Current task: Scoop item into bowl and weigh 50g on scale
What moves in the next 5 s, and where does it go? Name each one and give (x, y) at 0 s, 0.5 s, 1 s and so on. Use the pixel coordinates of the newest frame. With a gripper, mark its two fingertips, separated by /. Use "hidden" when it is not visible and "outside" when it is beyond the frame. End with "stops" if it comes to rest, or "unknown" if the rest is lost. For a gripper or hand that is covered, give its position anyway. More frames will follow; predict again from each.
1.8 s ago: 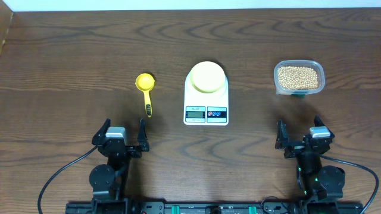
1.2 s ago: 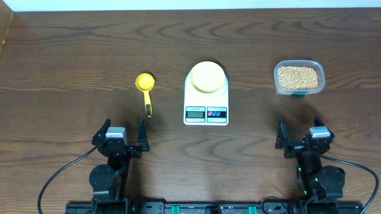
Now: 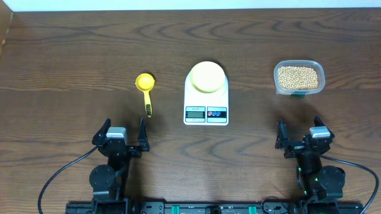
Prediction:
robot's left gripper: (110, 119)/(142, 120) (108, 114)/(141, 116) (106, 115)/(138, 115) (107, 90)/(139, 87) (123, 93)/(150, 87) (139, 94)/(140, 94) (135, 96)/(150, 92) (139, 97)/(155, 94) (142, 93)/(154, 91) (143, 92)/(153, 90) (145, 92)/(150, 91)

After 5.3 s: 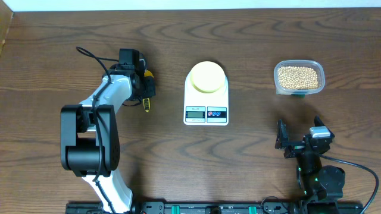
yellow measuring scoop: (145, 87) (142, 78) (140, 67) (140, 67) (143, 66) (151, 65) (156, 66) (161, 68) (168, 70) (172, 71) (174, 72)
robot's left gripper: (146, 92)/(149, 91) (143, 80)/(145, 79) (141, 69)/(143, 67) (142, 71)/(144, 69) (145, 70)/(147, 68) (157, 68)/(158, 65) (162, 68)/(163, 66) (163, 70)/(164, 67) (175, 73)/(176, 70) (178, 72)/(179, 70) (181, 73)/(181, 70)
robot's right gripper: (281, 120)/(314, 117) (281, 120)/(314, 117) (281, 120)/(314, 117) (281, 120)/(314, 117) (286, 110)/(319, 106) (258, 64)/(284, 60) (216, 62)/(225, 61) (184, 75)/(195, 74) (178, 76)/(188, 74) (177, 78)/(185, 77) (178, 77)/(184, 77)

